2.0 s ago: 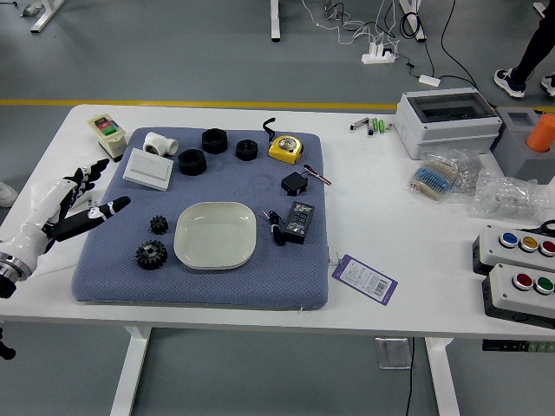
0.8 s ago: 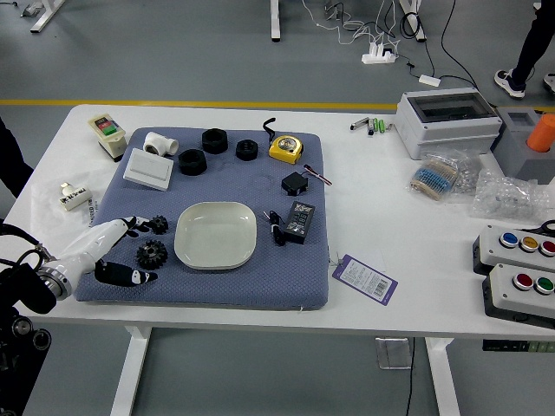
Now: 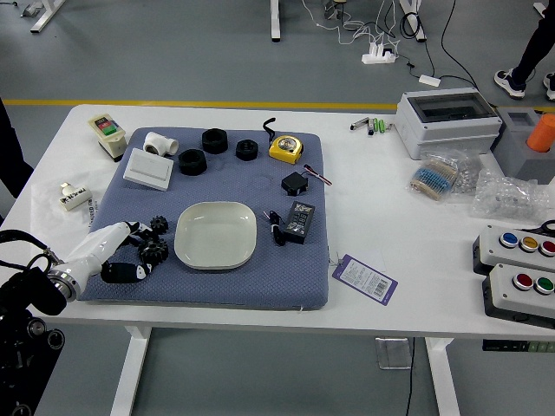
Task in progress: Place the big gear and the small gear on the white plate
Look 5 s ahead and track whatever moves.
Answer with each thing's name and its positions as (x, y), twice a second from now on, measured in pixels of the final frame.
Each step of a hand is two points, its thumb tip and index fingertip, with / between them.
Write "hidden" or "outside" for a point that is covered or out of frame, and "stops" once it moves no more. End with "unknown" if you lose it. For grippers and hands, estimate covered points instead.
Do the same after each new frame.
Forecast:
big black gear: (154, 251) (142, 231) (166, 219) (187, 233) (197, 241) stops
white and black robot hand: (152, 265)/(156, 237) (140, 245)/(146, 218) (174, 238)/(180, 202) (220, 250)/(220, 200) (221, 245)/(213, 189) (181, 235)/(179, 184) (162, 234)/(172, 192) (157, 235)/(170, 197) (157, 237)/(168, 203) (157, 236)/(166, 213) (158, 237)/(166, 216)

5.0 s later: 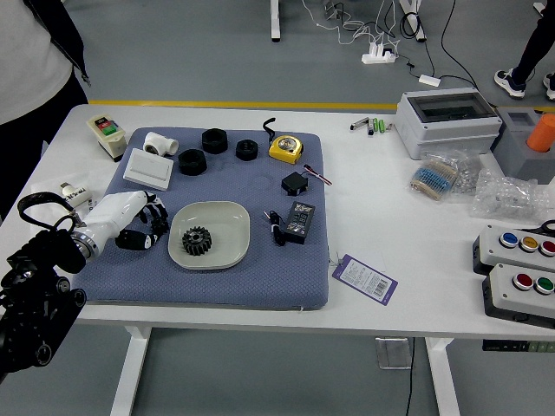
small black gear: (160, 226) (165, 210) (217, 210) (233, 220) stops
white and black robot hand: (158, 237)/(166, 216) (162, 221)/(171, 198) (213, 220)/(225, 200) (228, 233)/(240, 204) (224, 231)/(232, 181) (198, 210)/(192, 167) (136, 194)/(133, 181) (108, 185)/(124, 186) (101, 179)/(120, 180) (92, 177)/(111, 176) (82, 179)/(99, 177)

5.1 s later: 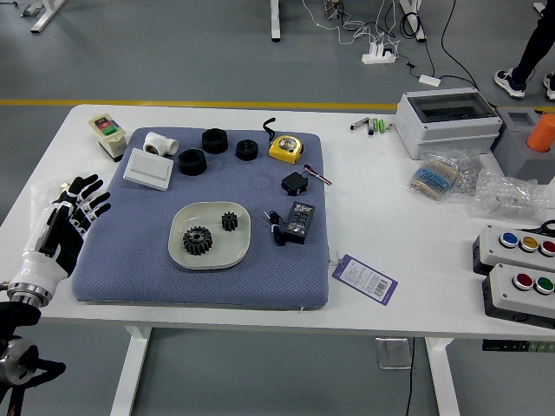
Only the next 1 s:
white and black robot hand: (80, 179)/(96, 177) (87, 173)/(101, 170) (99, 171)/(114, 166)

